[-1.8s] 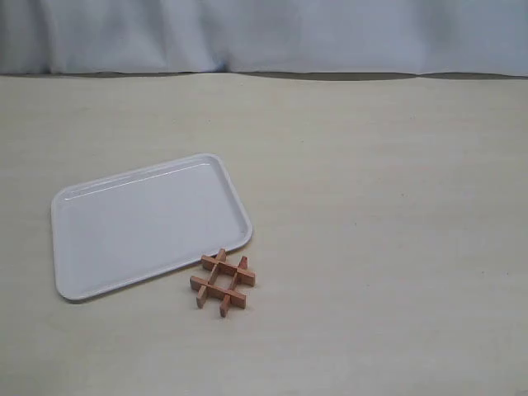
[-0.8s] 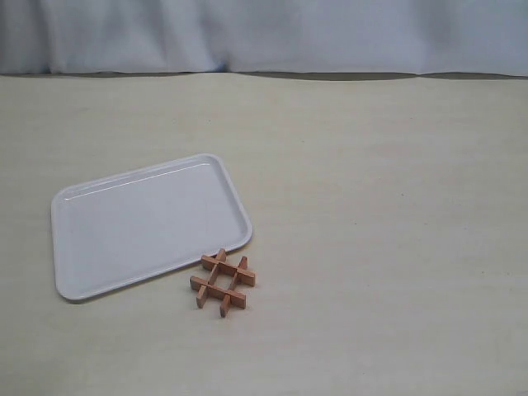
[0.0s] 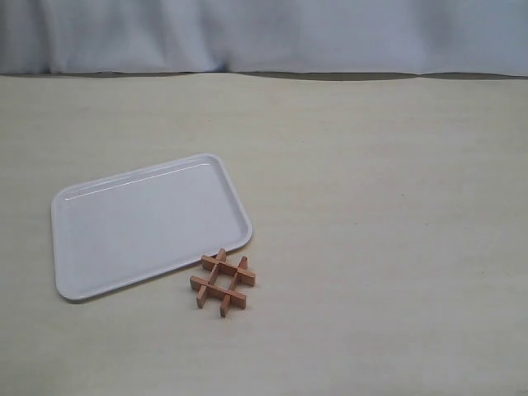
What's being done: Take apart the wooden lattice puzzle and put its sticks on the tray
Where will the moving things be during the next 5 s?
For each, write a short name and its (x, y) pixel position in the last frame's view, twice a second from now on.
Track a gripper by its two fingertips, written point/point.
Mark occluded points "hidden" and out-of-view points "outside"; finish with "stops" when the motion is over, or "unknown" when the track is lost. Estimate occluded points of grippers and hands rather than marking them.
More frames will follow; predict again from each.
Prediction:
notched wooden stick: (218, 292) (218, 292) (218, 292) (218, 292) (218, 292) (218, 292) (218, 292) (218, 292) (216, 286) (198, 249) hidden
robot's right gripper: outside (393, 131)/(396, 129) (267, 330)/(267, 326) (235, 341)/(247, 284) (222, 342)/(236, 288) (228, 329)/(241, 278) (228, 325)/(243, 277) (237, 320)/(244, 293) (245, 305)/(246, 299) (226, 262)/(228, 256) (201, 195)/(204, 190)

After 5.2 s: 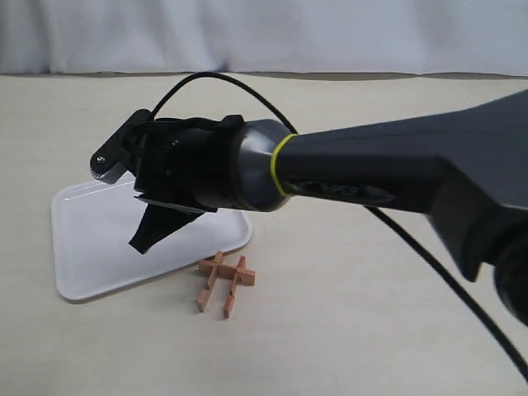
notched wooden stick: (227, 272) (227, 272) (227, 272) (227, 272) (227, 272) (226, 271) (227, 271) (193, 199) (149, 188) (134, 214) (122, 235)
robot's right gripper: (188, 201)/(191, 197) (193, 223)/(206, 209) (170, 227)/(193, 191) (222, 293)/(240, 256) (256, 321)/(266, 282) (243, 293)/(248, 274) (250, 281)/(252, 275) (221, 221)/(224, 215) (138, 214)/(143, 211) (126, 246)/(159, 227) (183, 220)/(217, 194)

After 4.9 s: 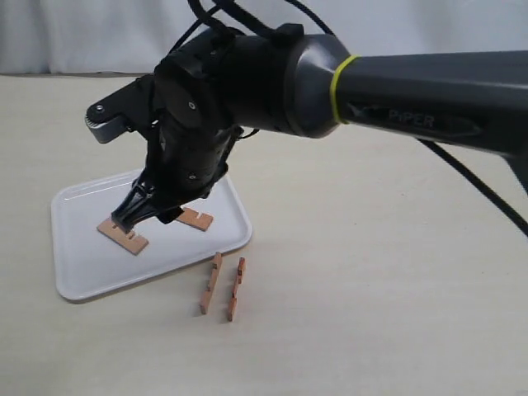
notched wooden stick: (236, 289) (236, 289) (236, 289) (249, 288) (218, 271) (177, 251) (153, 239) stops
notched wooden stick: (211, 284) (211, 284) (211, 284) (211, 284) (211, 284) (211, 284) (211, 284) (211, 284) (211, 284) (216, 271) (178, 184)
robot's right gripper: (157, 219)/(191, 192) (226, 251)/(264, 232) (224, 266)/(263, 258) (242, 271)/(251, 269) (141, 163)/(147, 162) (138, 207)/(150, 204) (133, 183)/(176, 172) (190, 230)/(233, 215) (190, 268)/(234, 259) (214, 273)/(220, 272) (157, 158)/(163, 156)

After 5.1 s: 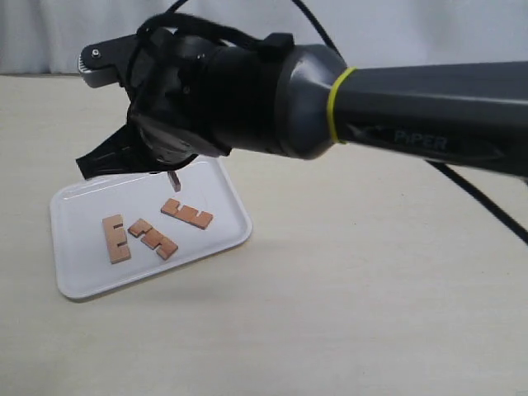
notched wooden stick: (167, 163) (210, 181) (213, 197) hidden (213, 197) stops
robot's right gripper: (158, 155)/(164, 153) (204, 178)/(209, 175) (169, 161)/(206, 141) (188, 213)/(192, 210) (255, 223)/(258, 221) (498, 150)/(503, 149) outside outside outside outside outside

